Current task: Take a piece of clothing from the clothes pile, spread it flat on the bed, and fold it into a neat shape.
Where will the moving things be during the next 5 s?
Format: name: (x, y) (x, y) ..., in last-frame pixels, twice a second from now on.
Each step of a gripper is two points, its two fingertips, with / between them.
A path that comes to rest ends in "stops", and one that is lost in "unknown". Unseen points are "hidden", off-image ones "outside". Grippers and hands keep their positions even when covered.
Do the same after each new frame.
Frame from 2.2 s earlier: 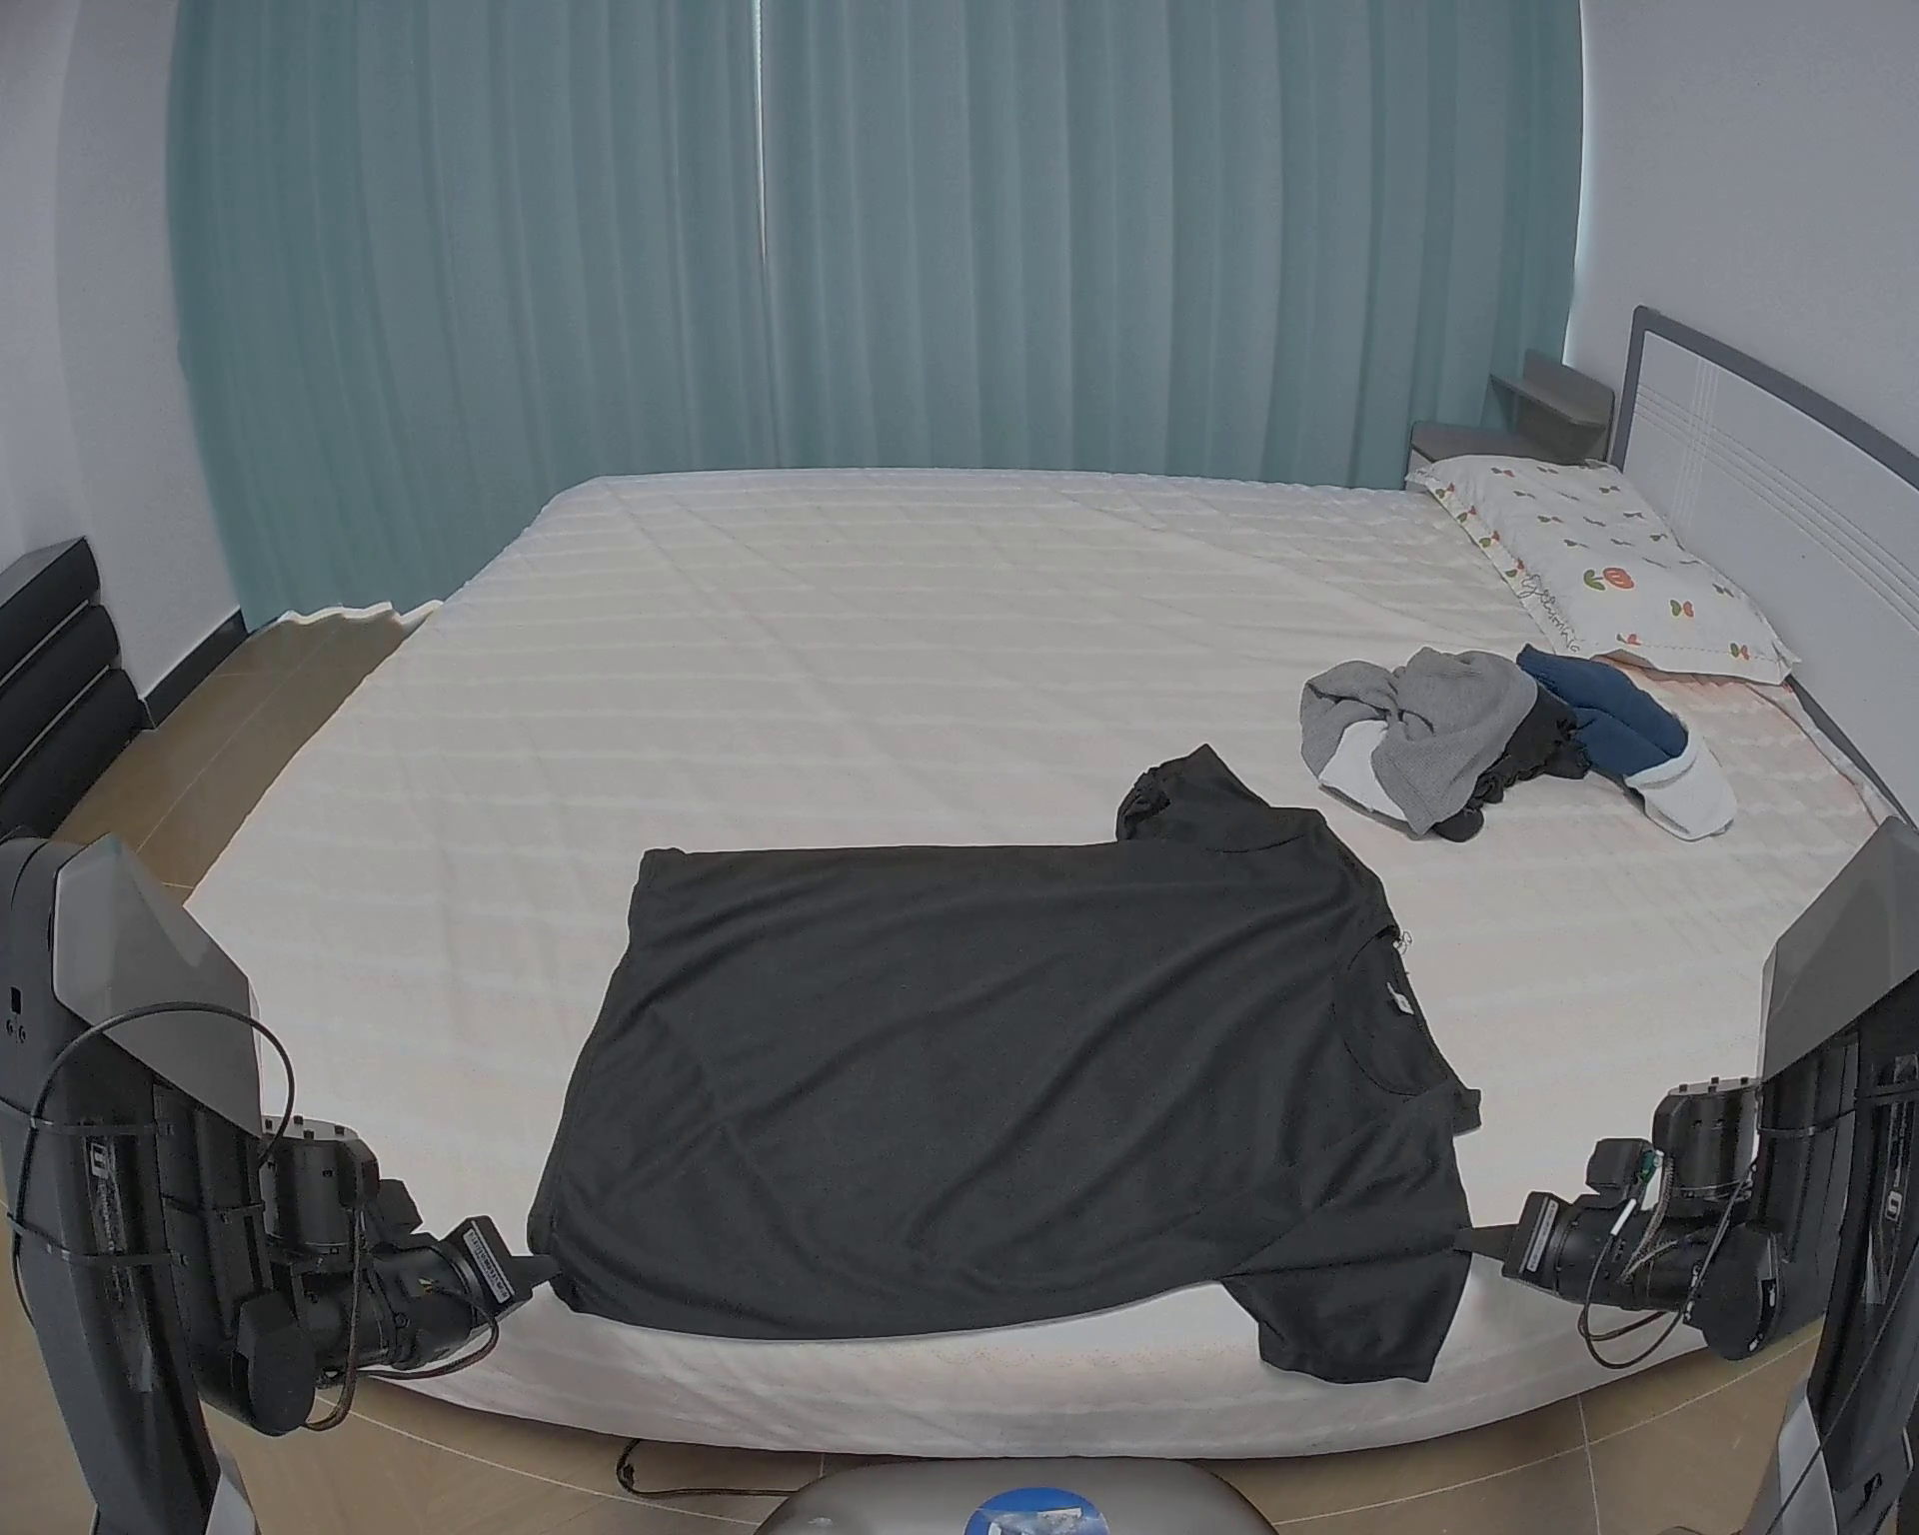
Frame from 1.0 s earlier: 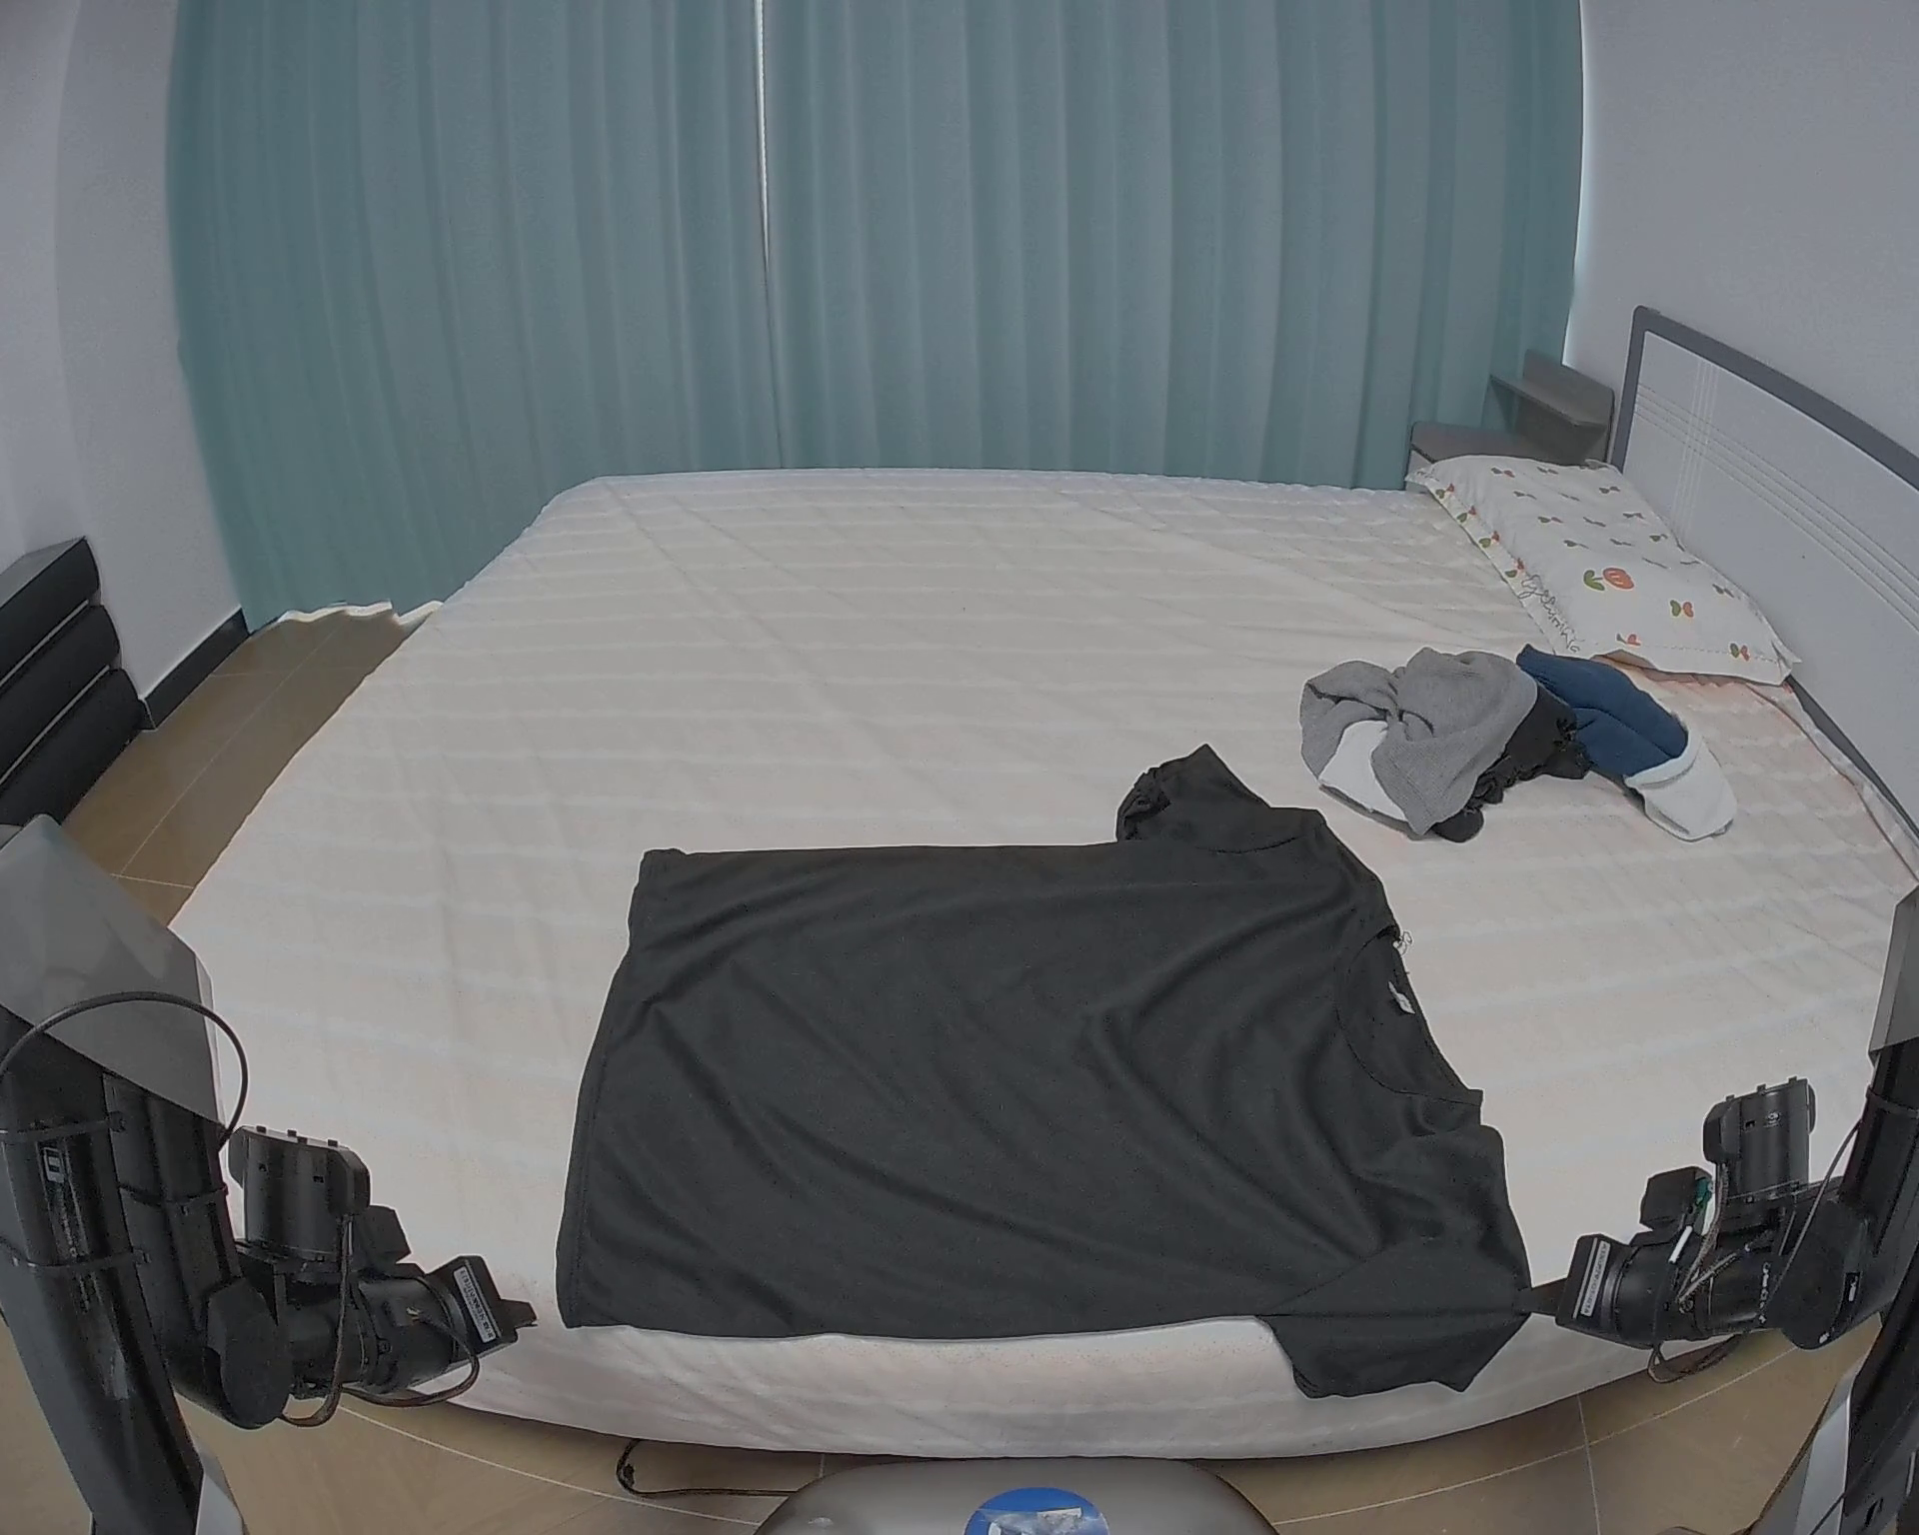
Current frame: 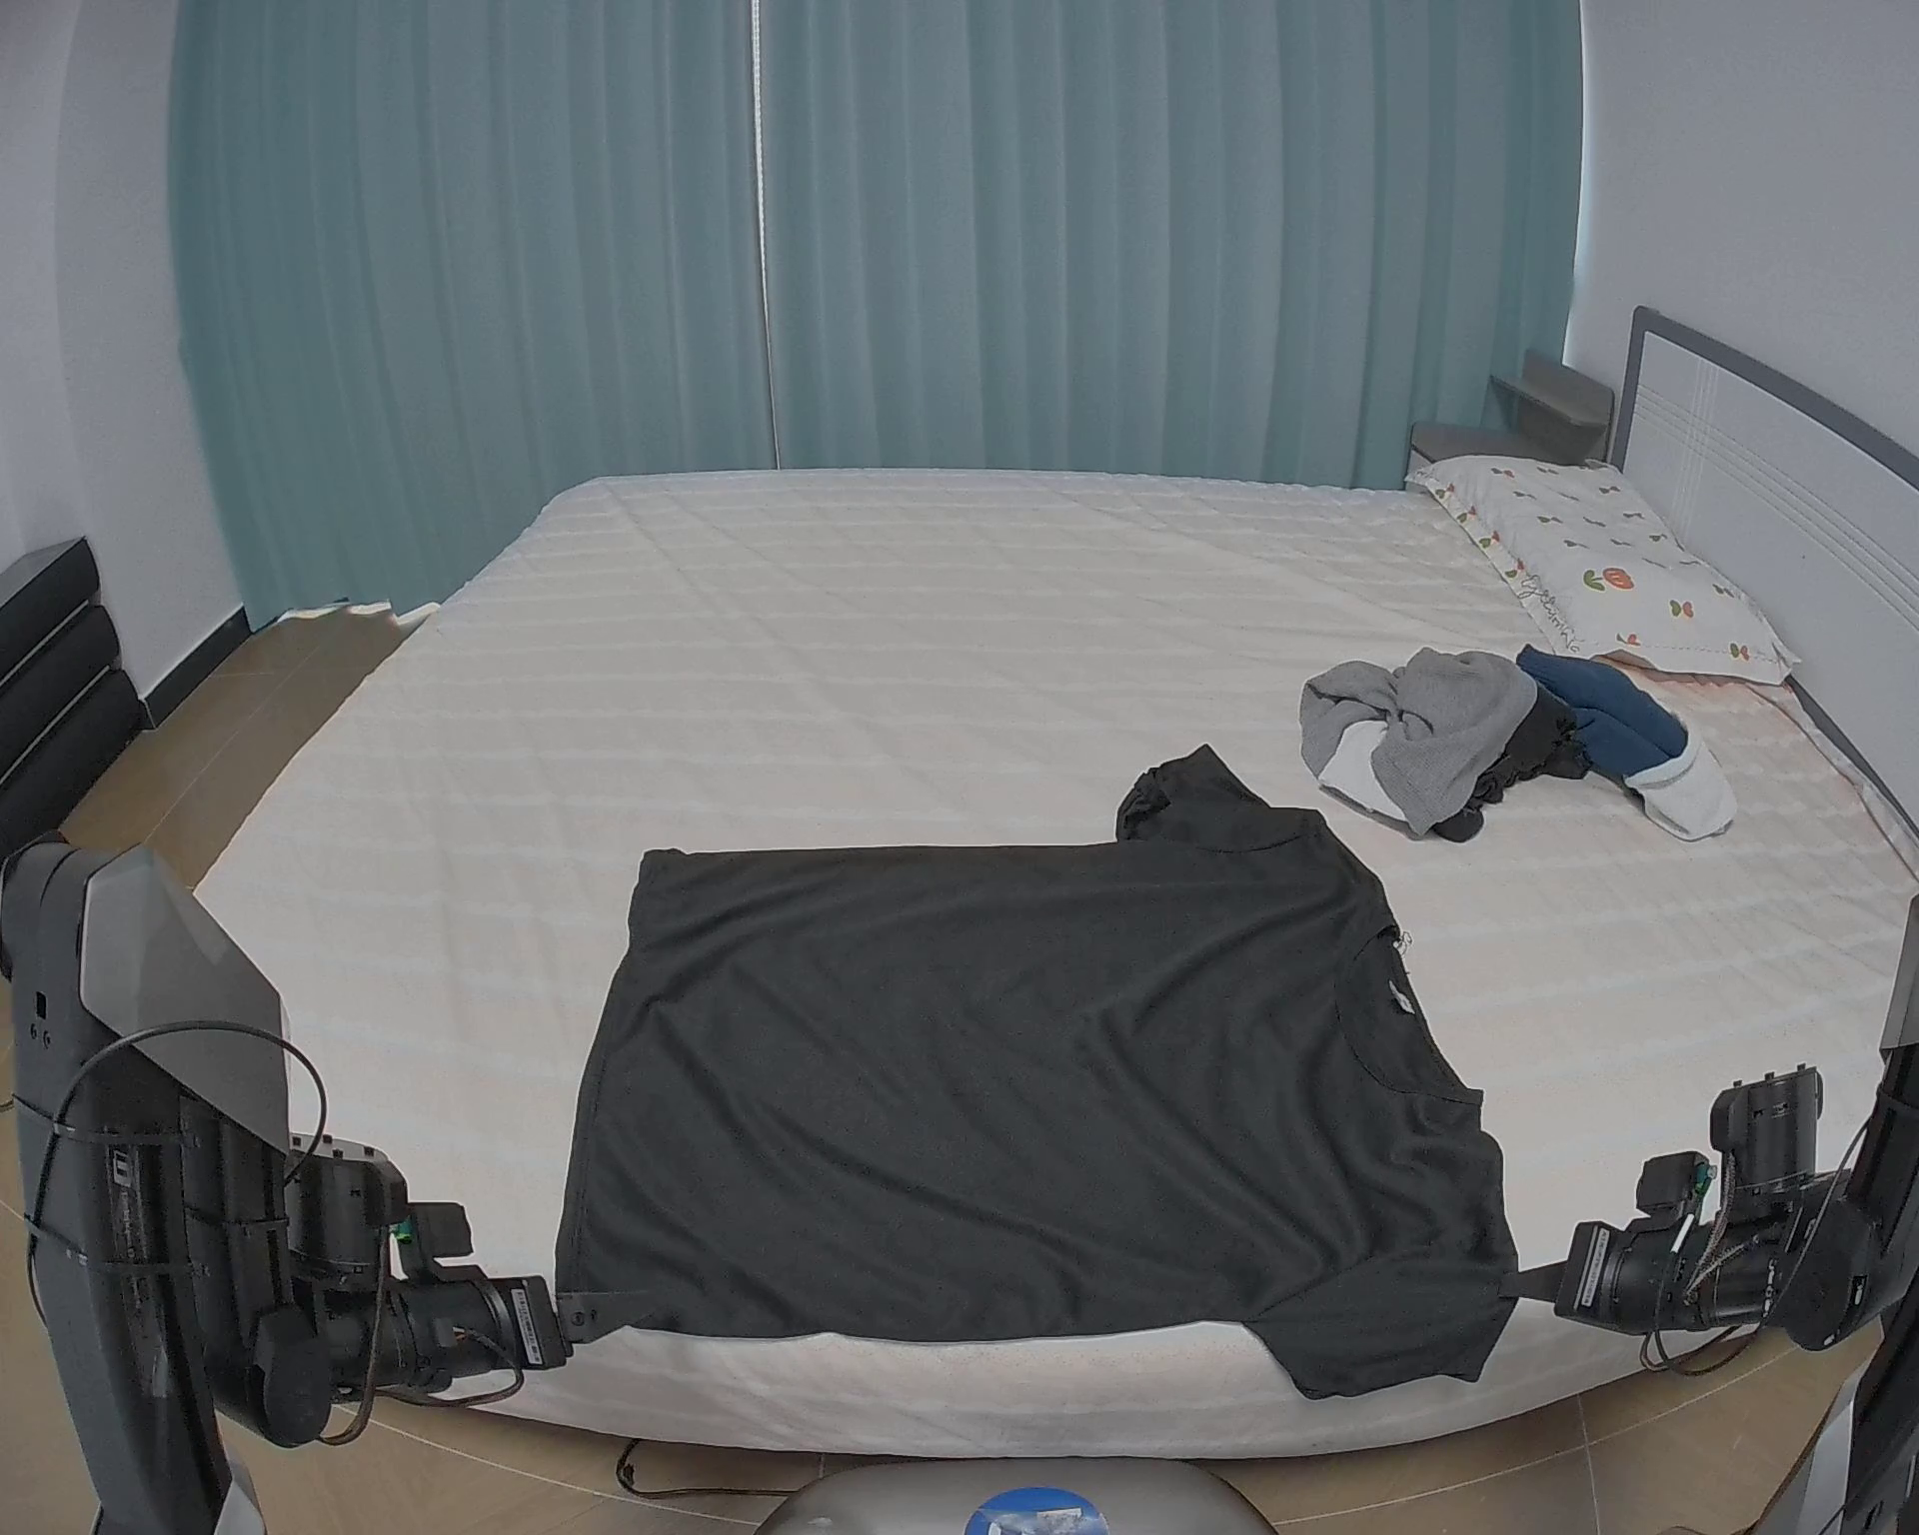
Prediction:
black T-shirt: (1052, 1082) (1052, 1084) (1052, 1085) (1051, 1095) (1050, 1105) (1051, 1133) (1052, 1161) (1052, 1130) (1050, 1097) stops
robot's left gripper: (542, 1307)/(645, 1302) (555, 1317)/(664, 1318) (582, 1312)/(624, 1310) (577, 1325)/(584, 1325) (551, 1352)/(557, 1352) (530, 1380)/(538, 1381) (504, 1426)/(511, 1427) (498, 1274)/(506, 1275) (514, 1148)/(520, 1145) (526, 1109)/(532, 1106) (550, 1105)/(556, 1102)
robot's right gripper: (1510, 1273)/(1514, 1274) (1501, 1275)/(1505, 1276) (1501, 1276)/(1505, 1278) (1504, 1283)/(1508, 1284) (1520, 1339)/(1525, 1339) (1538, 1381)/(1543, 1381) (1555, 1404)/(1560, 1404) (1562, 1330)/(1567, 1330) (1575, 1176)/(1579, 1178) (1557, 1128)/(1561, 1130) (1517, 1107)/(1522, 1109)

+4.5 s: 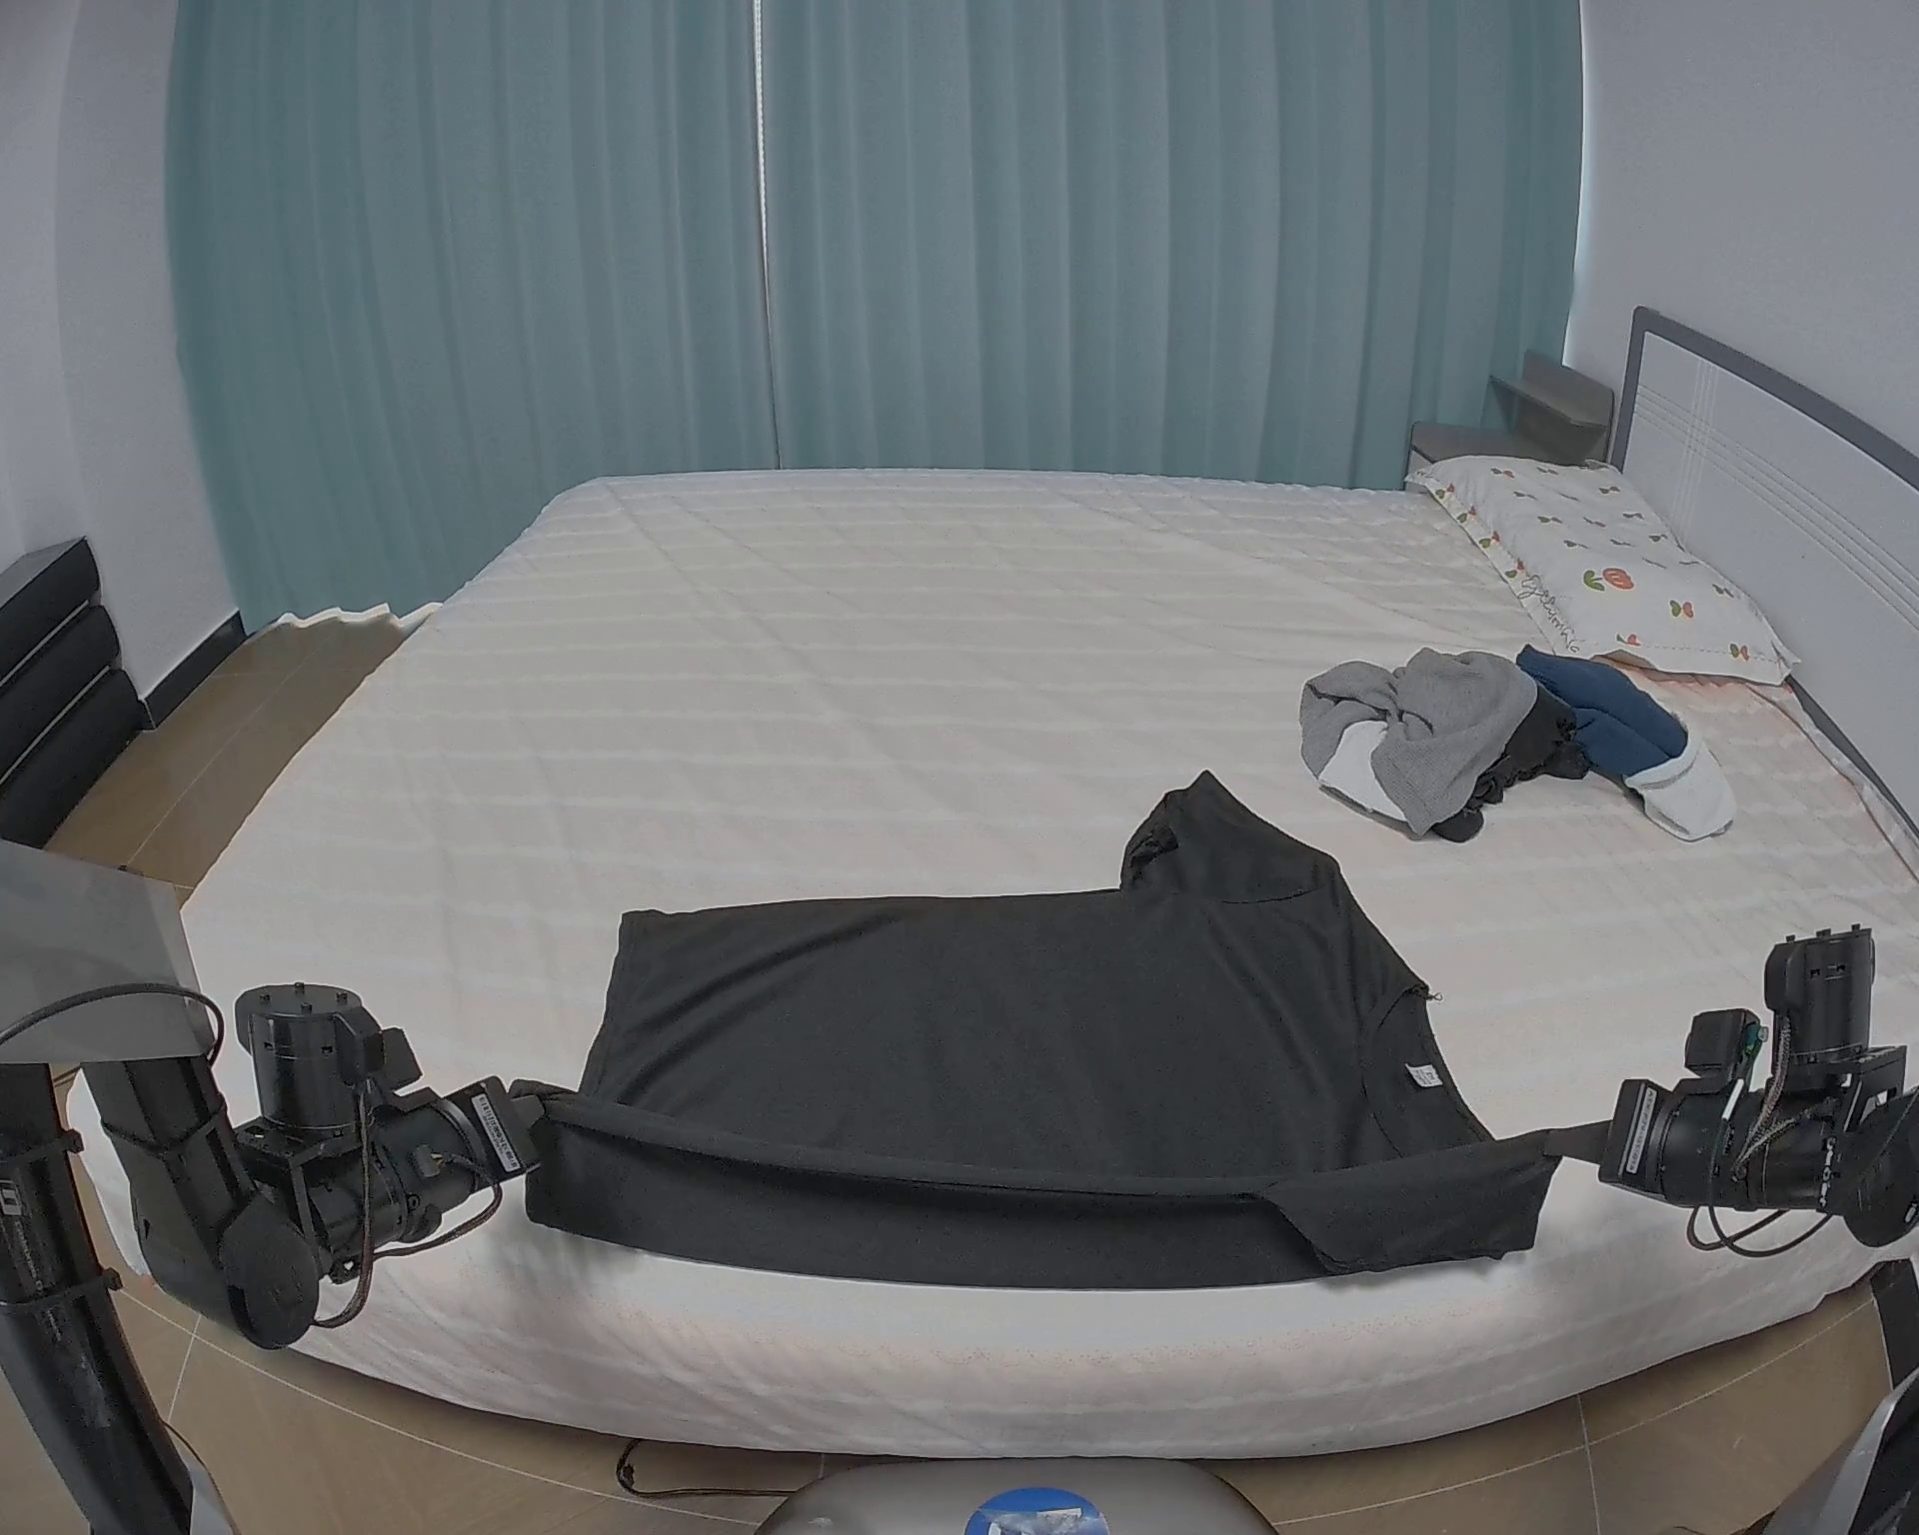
black T-shirt: (1050, 1088) (1050, 1086) (1050, 1085) (1050, 1085) (1050, 1085) (1050, 1085) (1050, 1105) (1052, 1136) stops
robot's left gripper: (526, 1109)/(532, 1106) (550, 1105)/(556, 1102) (570, 1107)/(576, 1104) (584, 1089)/(589, 1085) (553, 1124)/(636, 1065) (537, 1109)/(606, 1018) (529, 1100)/(592, 1002) (577, 1136)/(650, 1042) (617, 1189)/(708, 1099) (639, 1211)/(737, 1133) (606, 1119)/(682, 1022)
robot's right gripper: (1557, 1128)/(1561, 1130) (1517, 1107)/(1522, 1109) (1488, 1067)/(1493, 1069) (1477, 1066)/(1481, 1070) (1441, 1053)/(1488, 1092) (1468, 1039)/(1523, 1126) (1490, 1041)/(1518, 1145) (1473, 1100)/(1502, 1203) (1466, 1114)/(1497, 1215) stops

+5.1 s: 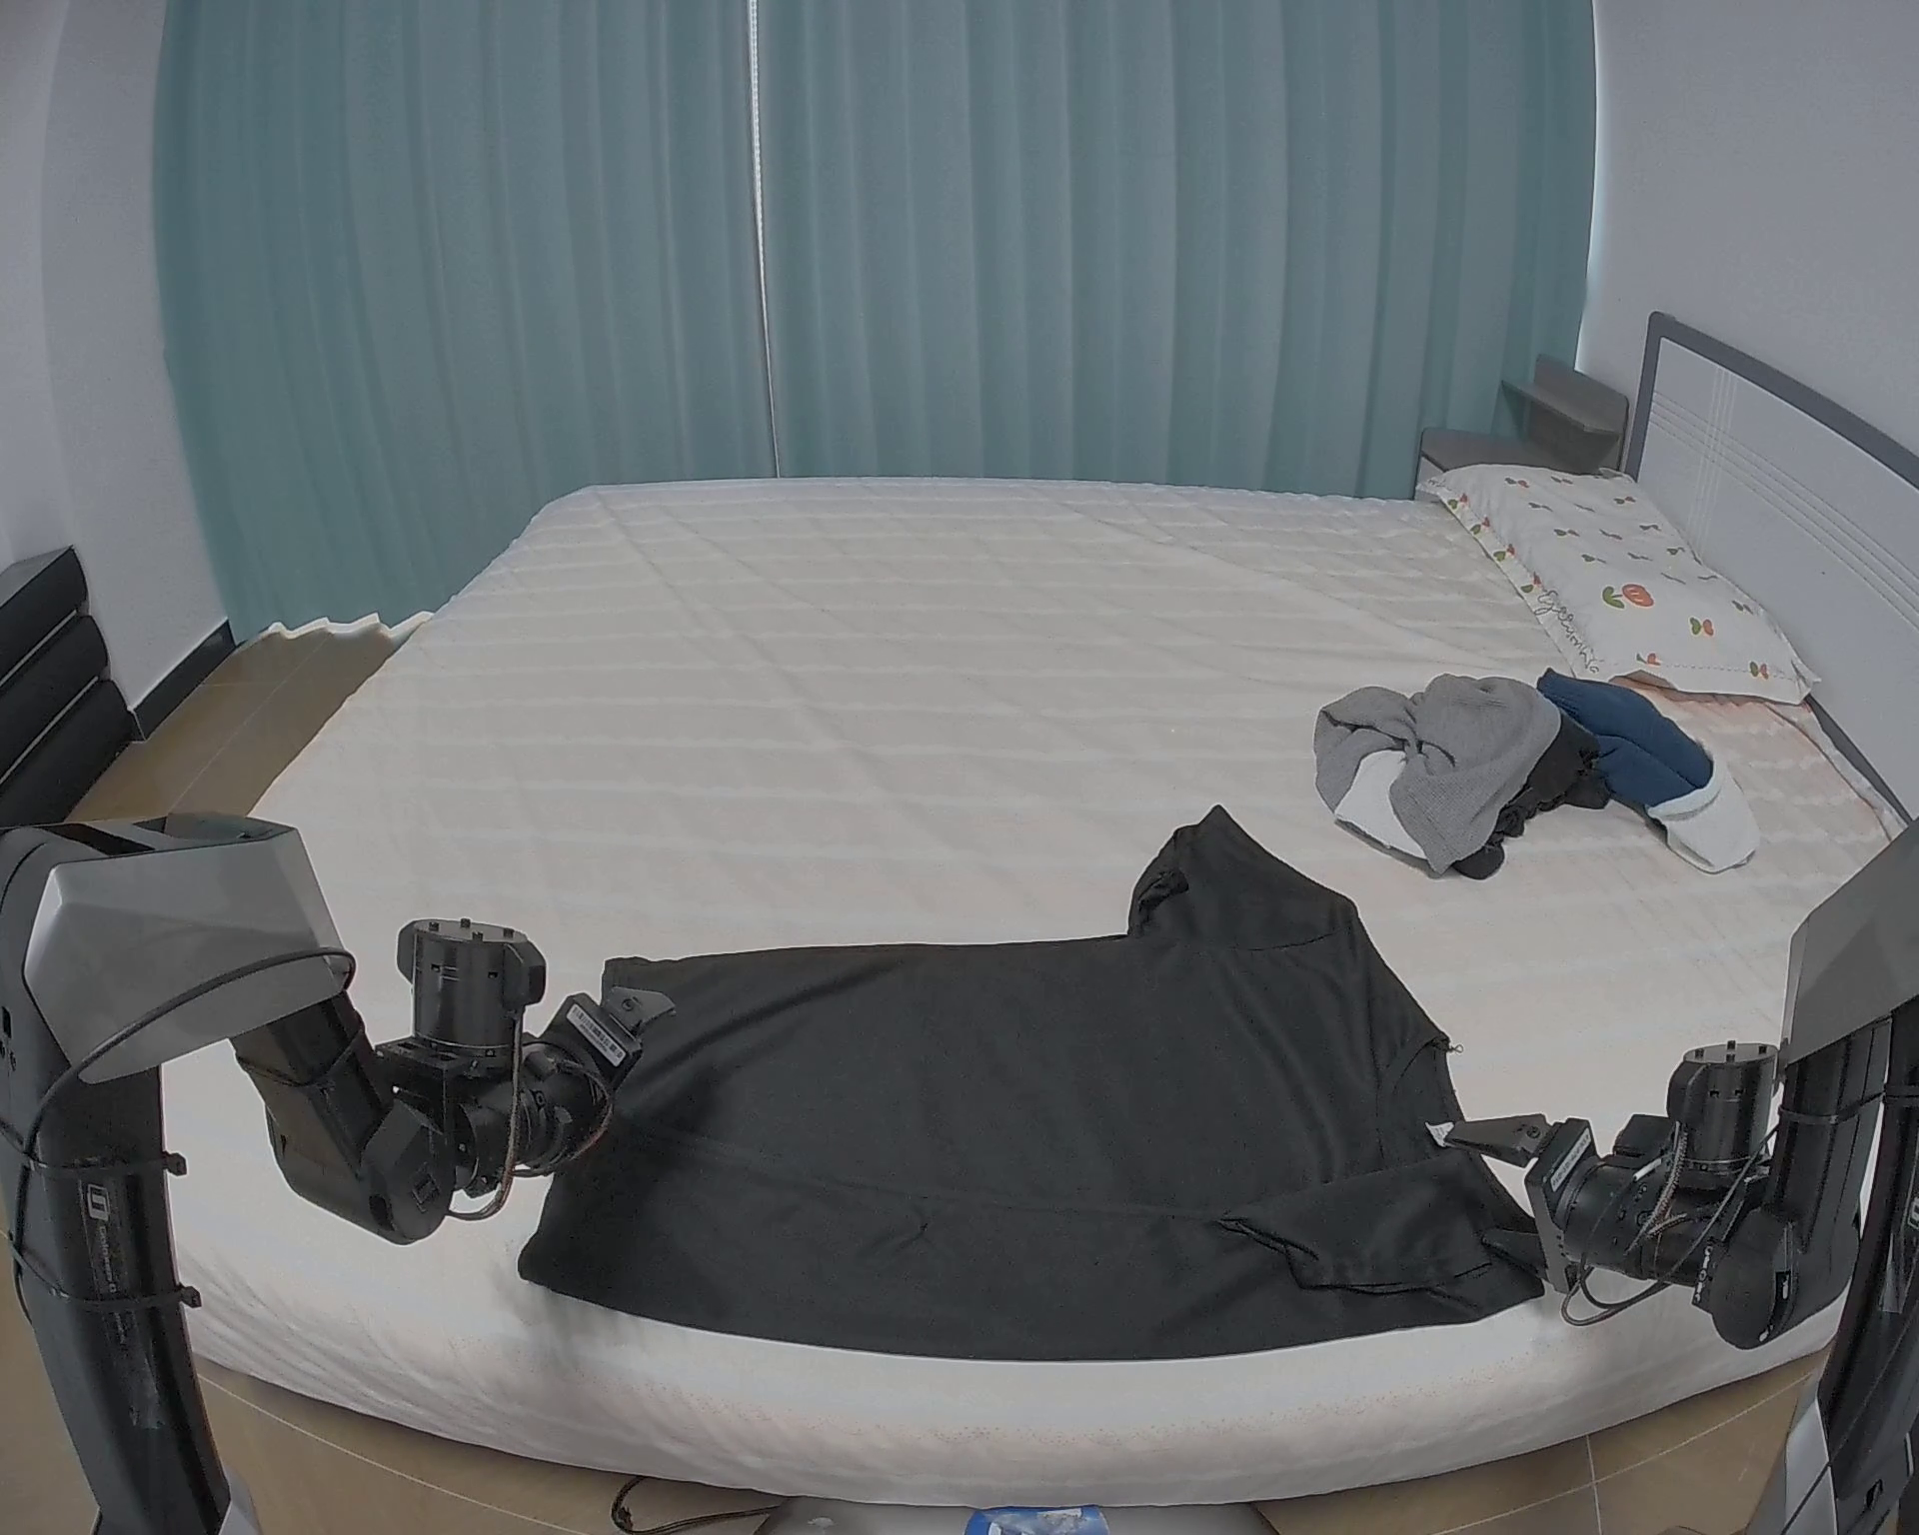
robot's left gripper: (593, 1108)/(665, 1009) (568, 1114)/(645, 1023) (579, 1147)/(666, 1068) (583, 1157)/(669, 1081) (607, 1132)/(612, 1128) (589, 1126)/(593, 1122) (584, 1131)/(589, 1126) (583, 1135)/(588, 1130) (579, 1134)/(583, 1129) (566, 1131)/(571, 1126) (554, 1136)/(559, 1131)
robot's right gripper: (1457, 1124)/(1492, 1222) (1457, 1126)/(1492, 1224) (1454, 1131)/(1490, 1228) (1452, 1132)/(1489, 1228) (1453, 1130)/(1490, 1226) (1434, 1120)/(1489, 1195) (1410, 1094)/(1482, 1138) (1387, 1108)/(1461, 1146) (1447, 1157)/(1451, 1159) (1475, 1123)/(1479, 1126) (1477, 1084)/(1481, 1087)

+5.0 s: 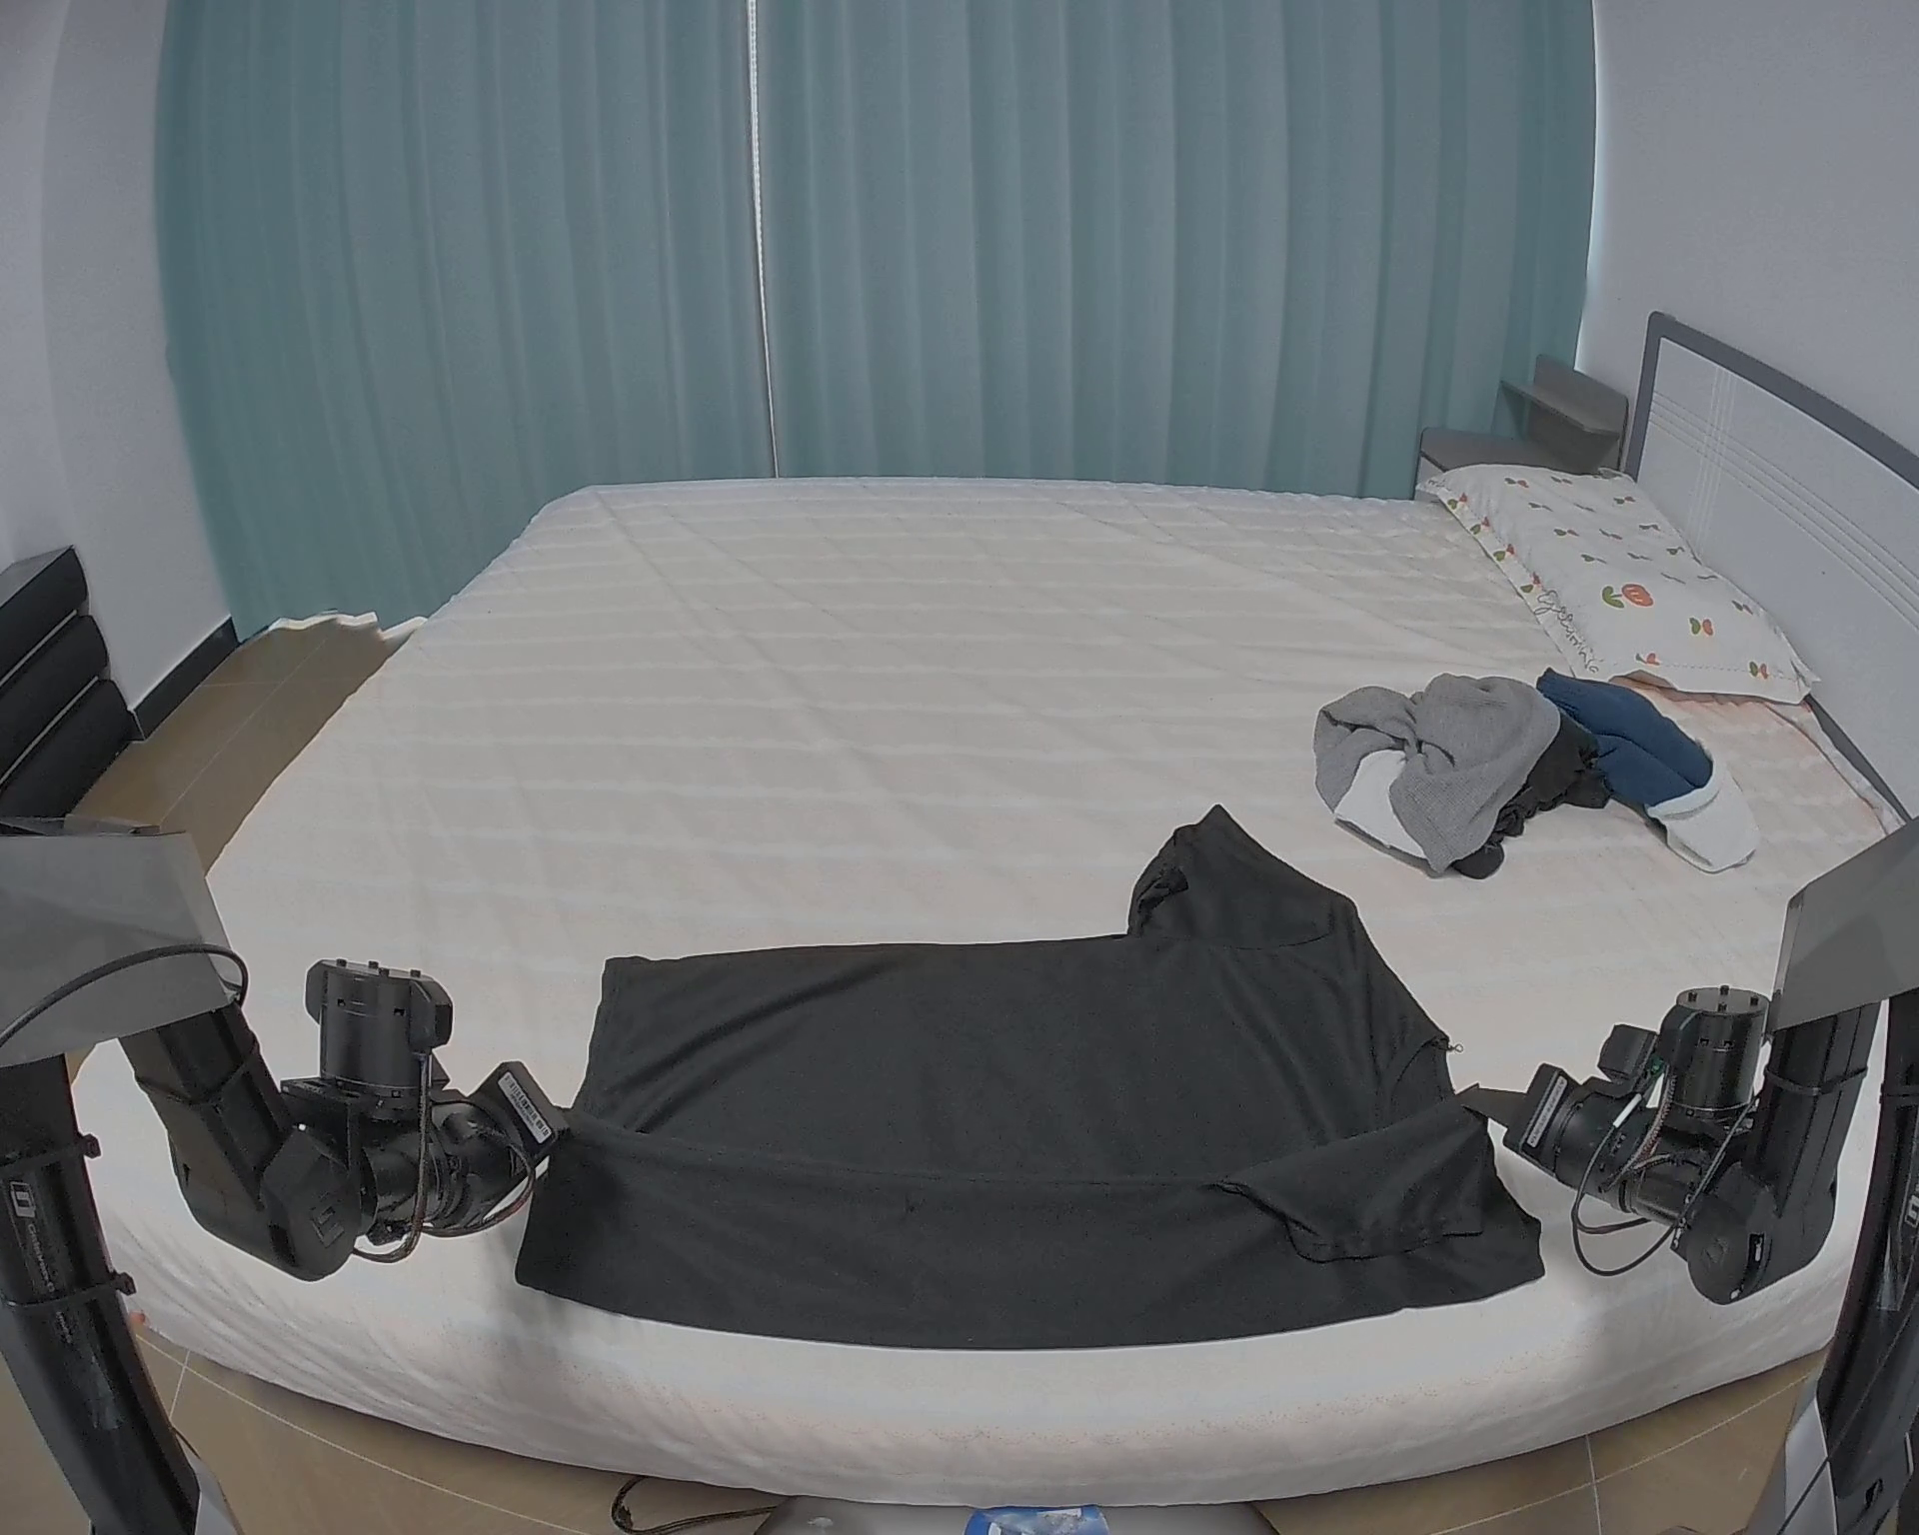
robot's left gripper: (554, 1136)/(559, 1131) (543, 1169)/(599, 1116) (525, 1180)/(609, 1094) (526, 1162)/(604, 1070) (534, 1089)/(609, 995) (568, 981)/(653, 903) (586, 1006)/(673, 940) (593, 1000)/(662, 949) (601, 966)/(606, 961) (584, 960)/(588, 956) (591, 978)/(595, 974)
robot's right gripper: (1477, 1084)/(1481, 1087) (1450, 1091)/(1467, 1103) (1451, 1040)/(1494, 1117) (1470, 1027)/(1500, 1115) (1463, 1033)/(1493, 1121) (1459, 1037)/(1491, 1124) (1452, 1046)/(1487, 1131) (1448, 1057)/(1486, 1137) (1450, 1032)/(1490, 1111) (1409, 917)/(1472, 981) (1330, 864)/(1412, 911)

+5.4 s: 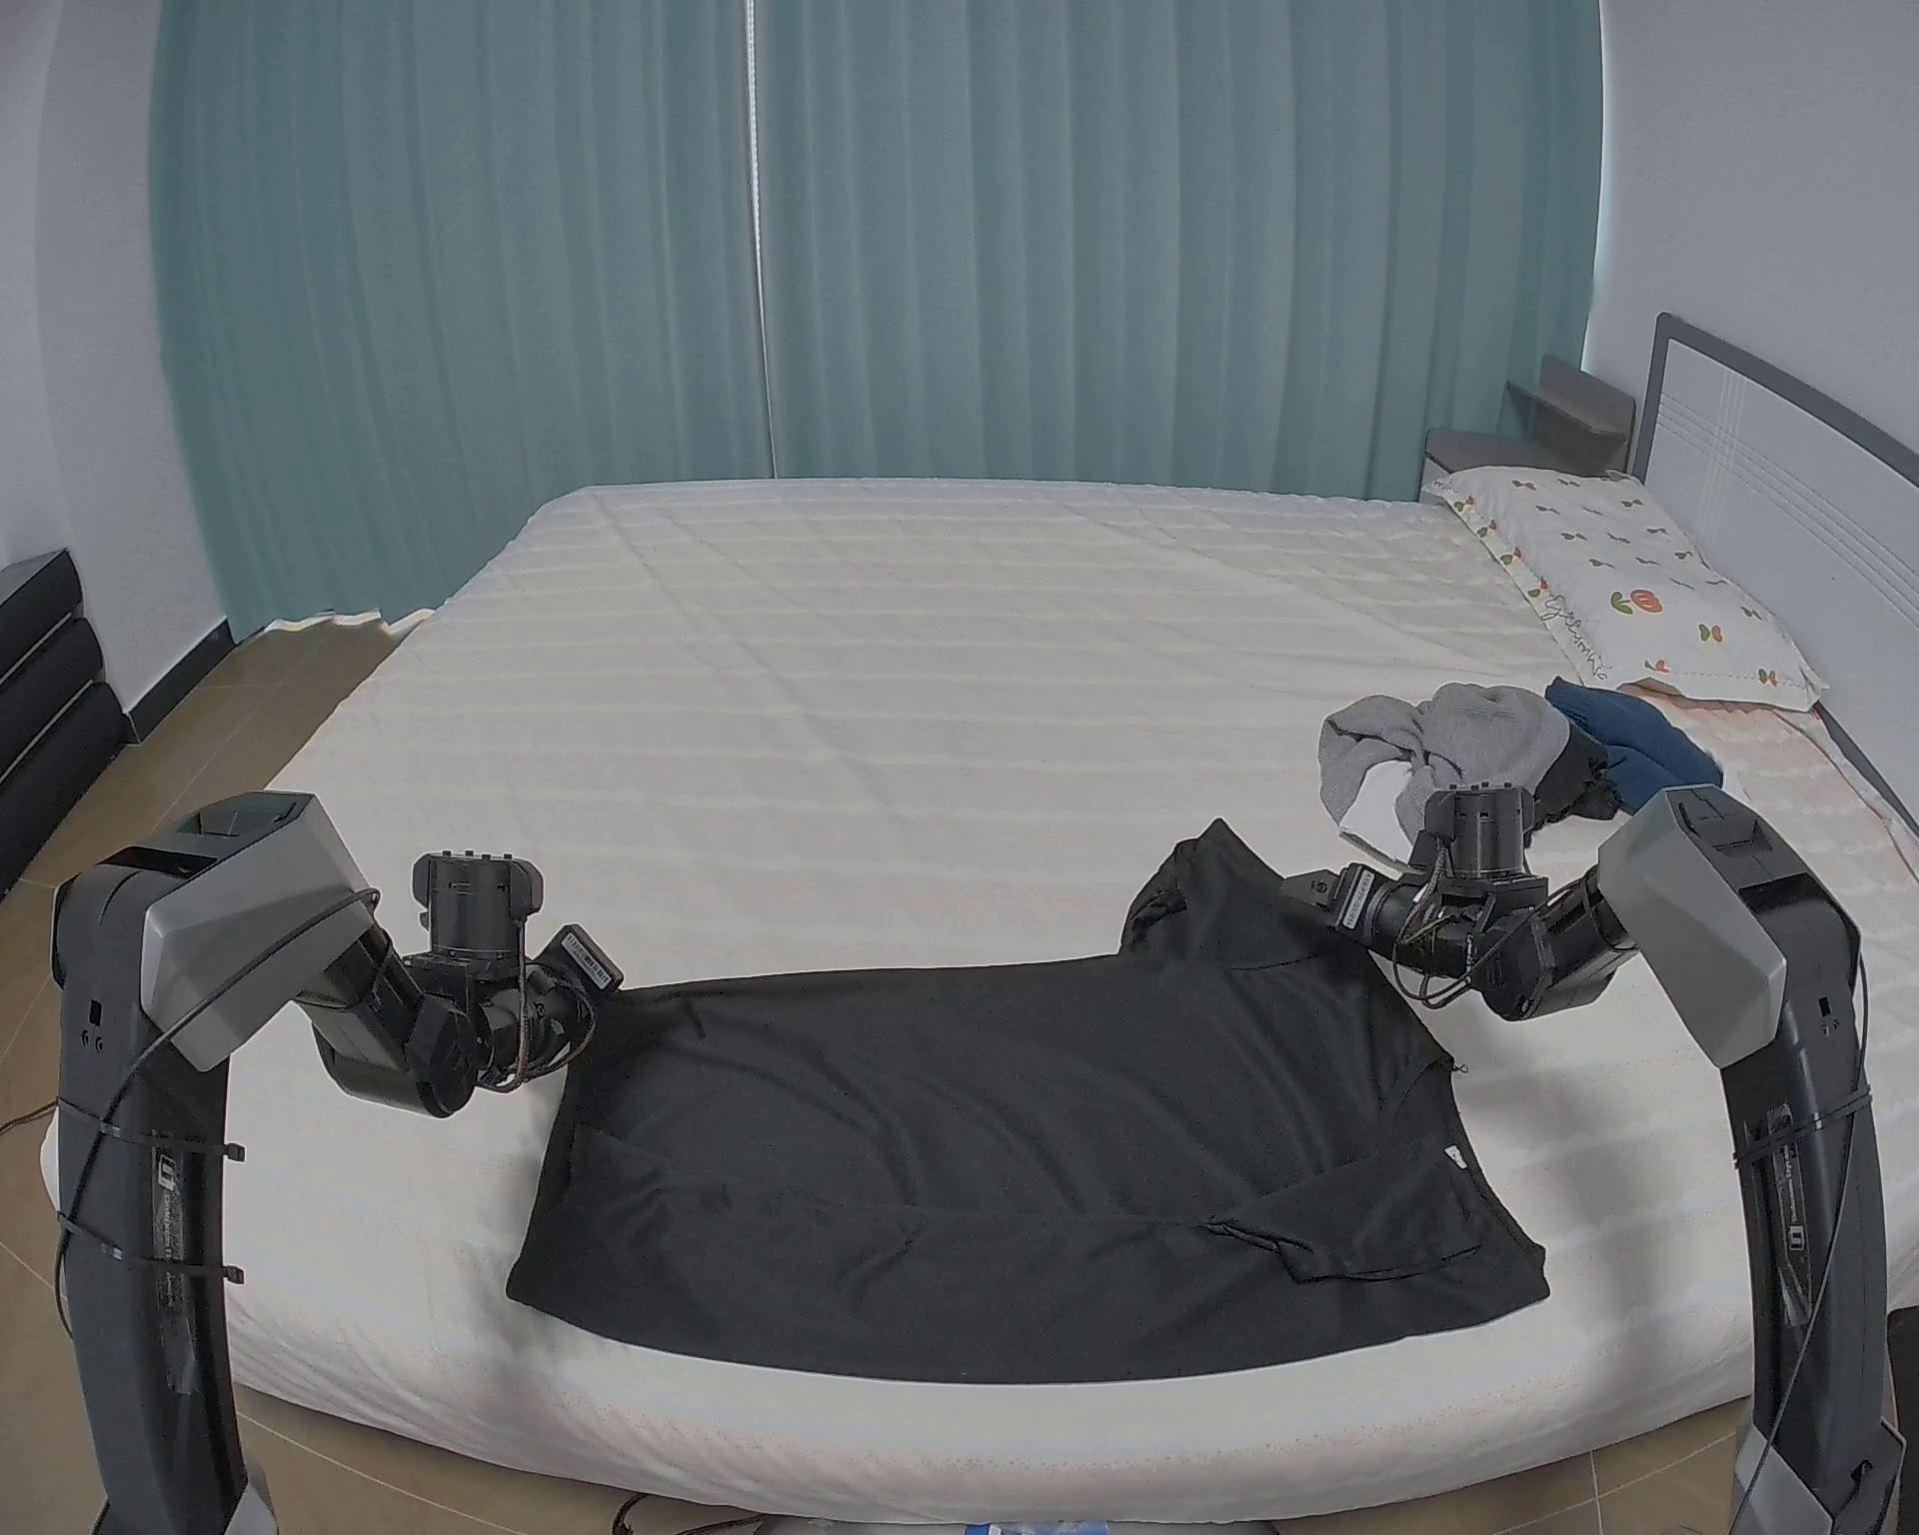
black T-shirt: (1046, 1163) (1046, 1163) (1045, 1156) (1042, 1147) (1039, 1140) (1037, 1148) (1040, 1175) (1037, 1196) (1036, 1210) (1035, 1223) (1035, 1226)
robot's left gripper: (596, 991)/(601, 987) (597, 990)/(602, 985) (593, 972)/(597, 967) (577, 947)/(582, 942) (564, 932)/(568, 927) (564, 943)/(569, 938) (570, 993)/(576, 989) (568, 1032)/(573, 1030) (537, 1108)/(543, 1109) (534, 1170)/(557, 1174) (486, 1141)/(599, 1148)
robot's right gripper: (1297, 875)/(1380, 918) (1335, 897)/(1345, 902) (1353, 879)/(1357, 881) (1380, 844)/(1384, 847) (1400, 837)/(1404, 841) (1410, 867)/(1414, 871) (1415, 942)/(1419, 946) (1441, 1000)/(1446, 1002) (1465, 1088)/(1470, 1090) (1469, 1149)/(1474, 1150) (1435, 1045)/(1510, 1097)

